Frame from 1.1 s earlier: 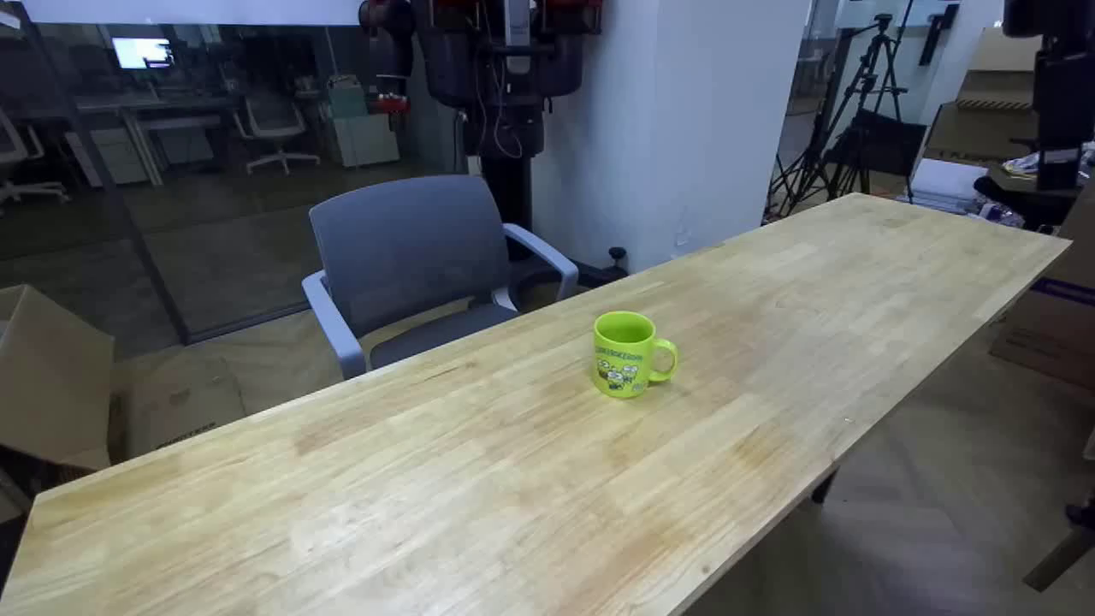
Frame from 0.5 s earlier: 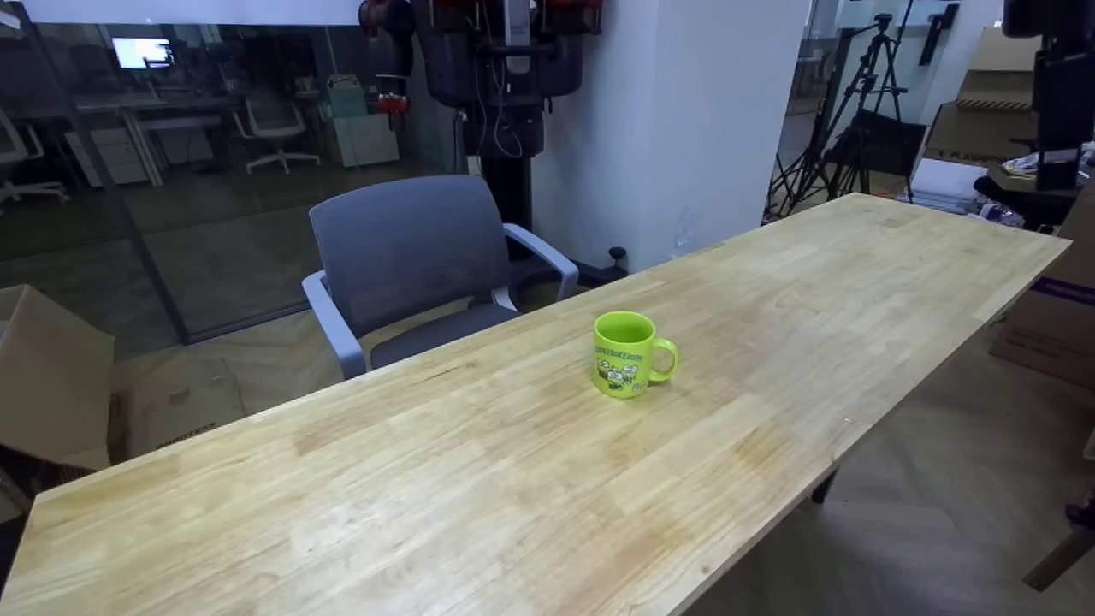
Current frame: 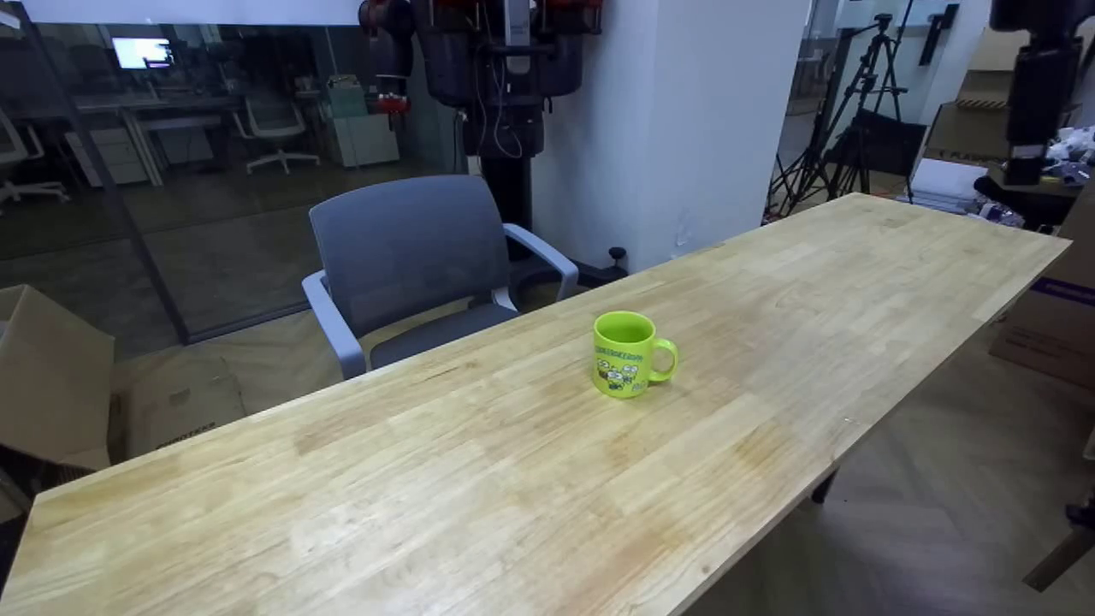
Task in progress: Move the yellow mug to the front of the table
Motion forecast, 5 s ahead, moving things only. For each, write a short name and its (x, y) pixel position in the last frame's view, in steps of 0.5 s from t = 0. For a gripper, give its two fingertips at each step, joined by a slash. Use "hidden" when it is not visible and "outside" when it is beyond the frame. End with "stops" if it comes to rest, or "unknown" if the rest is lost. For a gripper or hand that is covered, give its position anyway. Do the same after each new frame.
gripper: (1031, 140)/(1022, 179) (882, 118)/(842, 134) (778, 171)/(741, 187) (759, 180)/(723, 198) (660, 232)/(624, 254) (647, 252)/(612, 275) (645, 286)/(611, 312) (652, 301)/(618, 327) (659, 316)/(630, 338) (652, 332)/(640, 341) (644, 338)/(641, 340)

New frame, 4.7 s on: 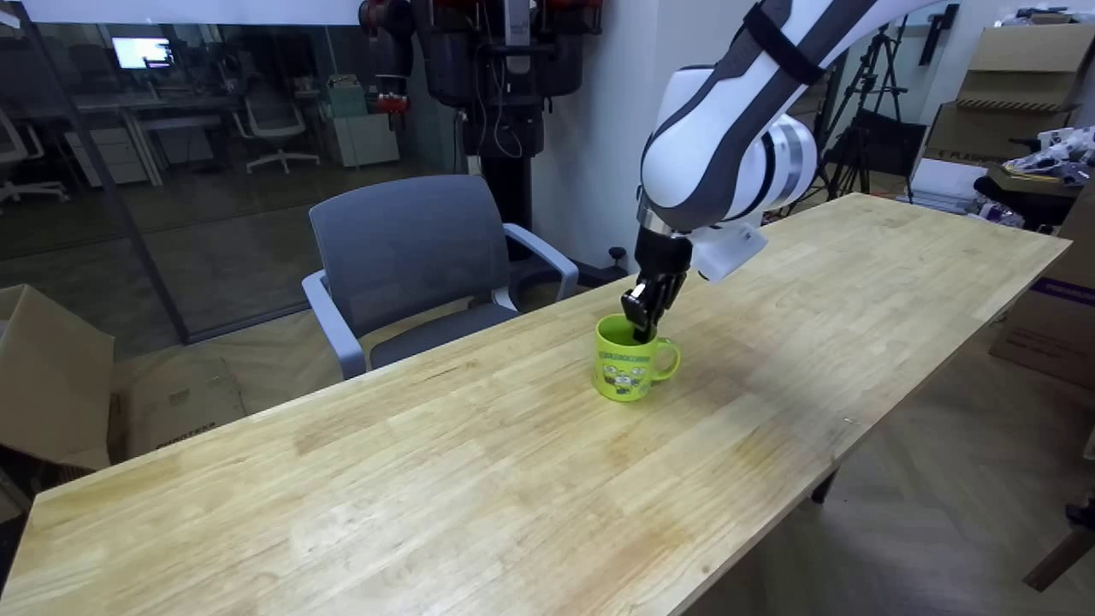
yellow-green printed mug: (633, 358) (635, 362) (638, 371) (647, 401) (657, 420) (668, 435) (678, 448) (678, 449) (679, 450) (682, 446) (684, 441)
gripper: (647, 336)/(641, 340) (644, 338)/(641, 340) (650, 348)/(646, 351) (660, 374)/(656, 377) (680, 419)/(675, 421) (715, 461)/(701, 463) (722, 459)/(693, 463) (722, 459)/(693, 463) (727, 457)/(690, 462) (744, 428)/(683, 435) (764, 401)/(699, 406)

